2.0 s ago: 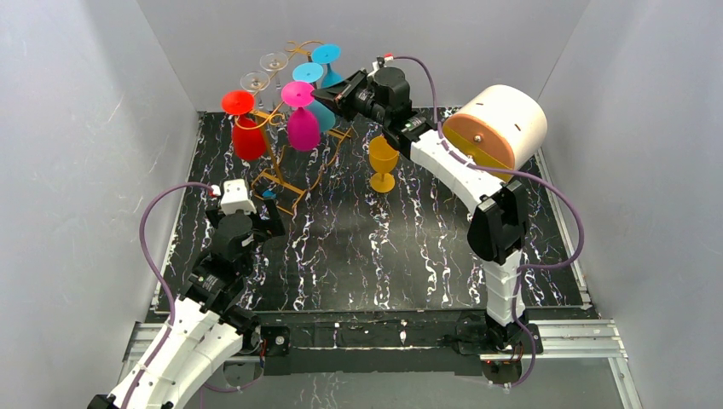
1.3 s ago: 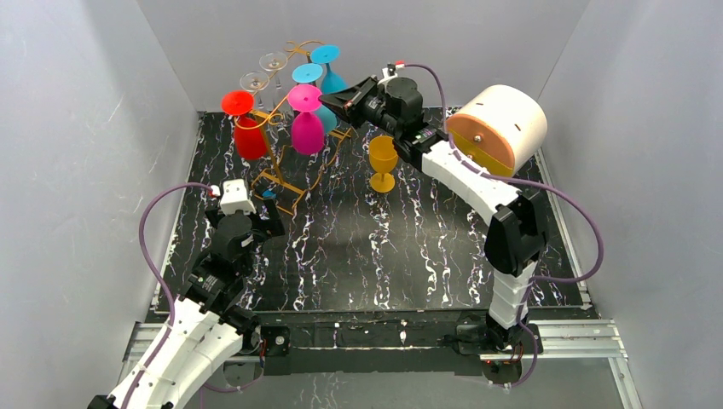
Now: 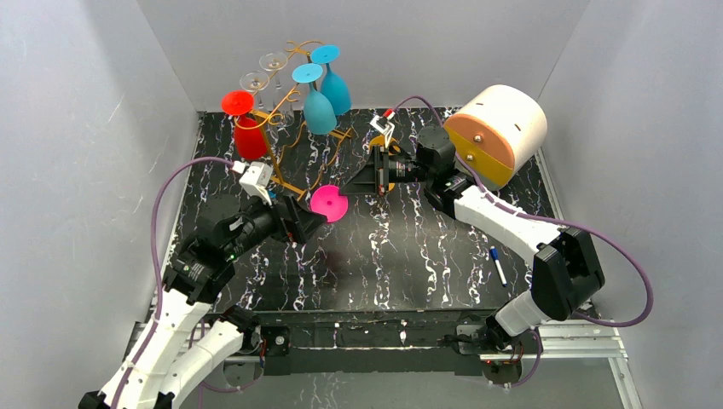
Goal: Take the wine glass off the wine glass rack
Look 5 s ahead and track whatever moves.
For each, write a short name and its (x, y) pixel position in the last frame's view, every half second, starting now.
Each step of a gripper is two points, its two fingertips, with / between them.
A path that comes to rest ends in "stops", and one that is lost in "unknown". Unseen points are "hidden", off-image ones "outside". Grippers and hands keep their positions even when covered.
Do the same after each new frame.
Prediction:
pink wine glass: (329, 204) (332, 211) (334, 207) (341, 212) (347, 204) (346, 199) (346, 200) (346, 203) (338, 204) (338, 211) (345, 222)
robot's left gripper: (300, 209)/(326, 216) (331, 216)/(334, 217) (338, 219)/(338, 219) (341, 220)/(343, 221) (344, 227)/(351, 230) (354, 227)/(358, 228) (352, 220)/(354, 221) (355, 221)/(355, 222) (350, 224)/(350, 224) (347, 249)/(348, 250) (342, 272)/(342, 274)
robot's right gripper: (339, 190)/(339, 190) (344, 198)/(344, 198) (346, 205)/(346, 204) (346, 208)/(346, 208) (352, 207)/(352, 207) (350, 204)/(350, 204) (350, 204)/(350, 204) (349, 203)/(349, 203) (350, 201)/(352, 198) (353, 195)/(367, 183) (356, 210)/(367, 195)

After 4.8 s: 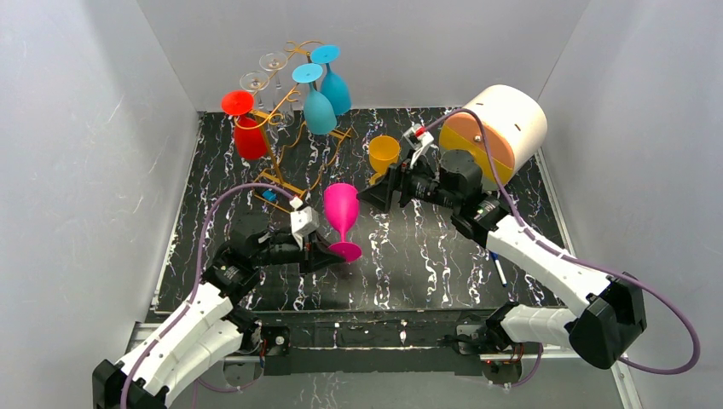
pink wine glass: (342, 218) (350, 229) (356, 238) (358, 242) (359, 241) (359, 239) (357, 238) (356, 237) (356, 235) (374, 219) (405, 198)
robot's left gripper: (346, 257)/(346, 259) (339, 278)/(338, 280) (340, 280)/(340, 282) (338, 286)/(337, 288) (336, 284)/(336, 286) (337, 282)/(336, 284) (335, 280)/(335, 282) (333, 279)/(331, 289) (336, 267)/(327, 302) (323, 235)/(332, 274) (304, 215)/(331, 239)
robot's right gripper: (357, 193)/(374, 181) (361, 215)/(371, 199) (365, 215)/(368, 206) (364, 221)/(364, 220) (361, 220)/(361, 220) (359, 215)/(359, 215) (358, 214)/(358, 214) (354, 214)/(354, 214) (355, 214)/(355, 214) (370, 211)/(370, 211) (415, 179)/(415, 179)

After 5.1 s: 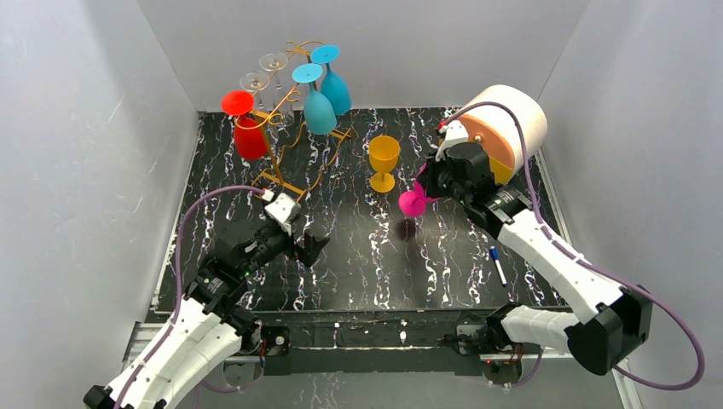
pink wine glass: (424, 189) (421, 174) (419, 164) stops
robot's left gripper: (303, 215)/(330, 237) (282, 213)/(316, 224) (270, 212)/(305, 218) (267, 212)/(303, 218) (264, 216)/(300, 221) (257, 216)/(294, 219) (250, 216)/(287, 216) (246, 216)/(284, 214) (247, 215)/(284, 213) (250, 213)/(287, 211) (253, 213)/(289, 211)
robot's right gripper: (417, 178)/(417, 178) (413, 161)/(413, 161) (408, 151)/(408, 151) (407, 149)/(407, 149) (407, 149)/(409, 148) (396, 137)/(408, 135) (357, 103)/(369, 107) (326, 68)/(336, 75) (322, 67)/(331, 74) (319, 68)/(325, 74) (319, 69)/(321, 71)

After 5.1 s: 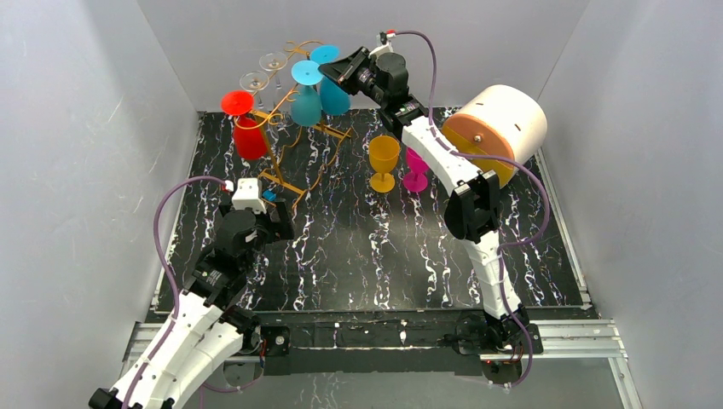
light blue wine glass: (306, 96) (311, 97) (317, 93) (320, 96) (323, 100) (321, 111) (330, 130) (347, 175) (359, 214) (360, 220) (356, 234)
robot's left gripper: (253, 213)/(289, 211) (246, 214)/(283, 212) (246, 215)/(283, 212) (246, 215)/(283, 212) (246, 215)/(283, 212) (248, 215)/(285, 213) (245, 213)/(282, 210) (263, 205)/(299, 207) (326, 227)/(343, 244) (343, 235)/(350, 239) (347, 229)/(353, 233)
robot's right gripper: (320, 68)/(320, 68) (322, 68)/(322, 68) (327, 63)/(327, 63) (330, 68)/(330, 68) (335, 71)/(335, 71) (330, 84)/(330, 84) (339, 108)/(339, 108) (361, 177)/(361, 177) (364, 198)/(364, 198) (364, 208)/(364, 208) (363, 212)/(363, 212)

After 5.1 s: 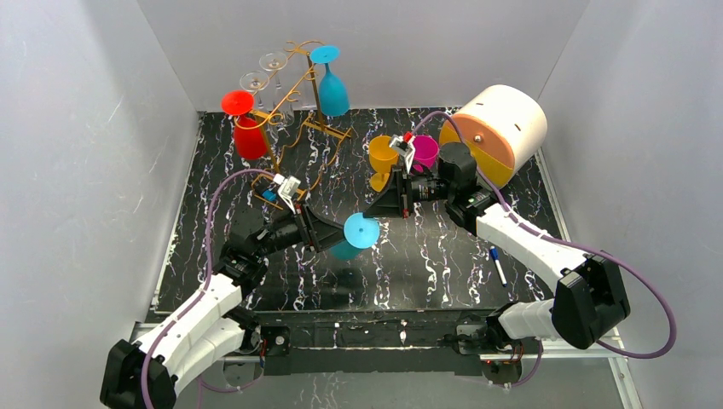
light blue wine glass: (355, 236) (362, 212) (363, 211) (359, 218) (359, 216) (356, 211) (351, 203) (349, 201) (348, 202) (350, 204) (354, 207)
robot's left gripper: (347, 229)/(352, 233) (336, 231)/(349, 236) (346, 228)/(353, 235) (355, 230)/(355, 230) (355, 232)/(356, 232) (353, 234)/(357, 237) (356, 225)/(361, 228) (355, 216)/(358, 217) (359, 222)/(360, 223) (355, 216)/(357, 218) (357, 222)/(358, 222)
robot's right gripper: (363, 212)/(363, 212) (366, 202)/(366, 202) (365, 201)/(365, 201) (362, 208)/(362, 208) (359, 221)/(359, 220) (357, 214)/(357, 214) (353, 207)/(353, 207) (351, 206)/(351, 206) (350, 204)/(350, 204) (352, 207)/(352, 207) (355, 209)/(356, 207)

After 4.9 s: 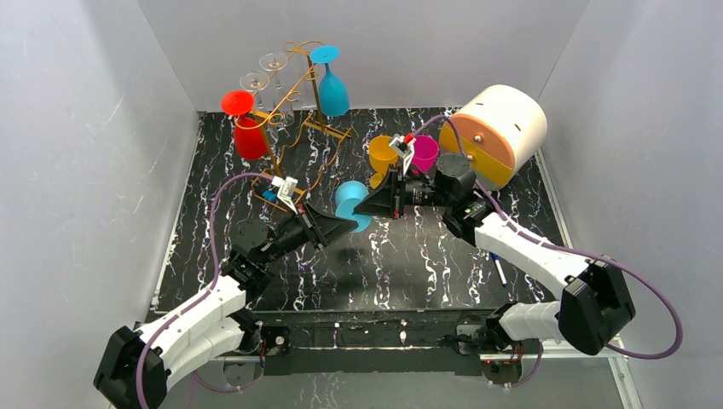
light blue wine glass: (354, 206) (358, 211) (359, 217) (358, 215) (357, 218) (355, 223) stops
robot's left gripper: (356, 221)/(357, 221) (359, 228)/(360, 228) (362, 231)/(363, 231) (363, 229)/(364, 231) (364, 235)/(365, 236) (357, 253)/(358, 254) (350, 269)/(350, 271) (347, 273)/(347, 275) (343, 271)/(342, 273) (340, 267)/(340, 269) (335, 269)/(334, 271)
robot's right gripper: (354, 208)/(354, 208) (358, 207)/(360, 201) (357, 216)/(357, 213) (354, 213)/(354, 213) (354, 208)/(357, 198) (379, 181)/(401, 174) (385, 178)/(400, 174) (376, 190)/(381, 188) (368, 182)/(371, 183) (350, 195)/(352, 195) (348, 204)/(348, 205)

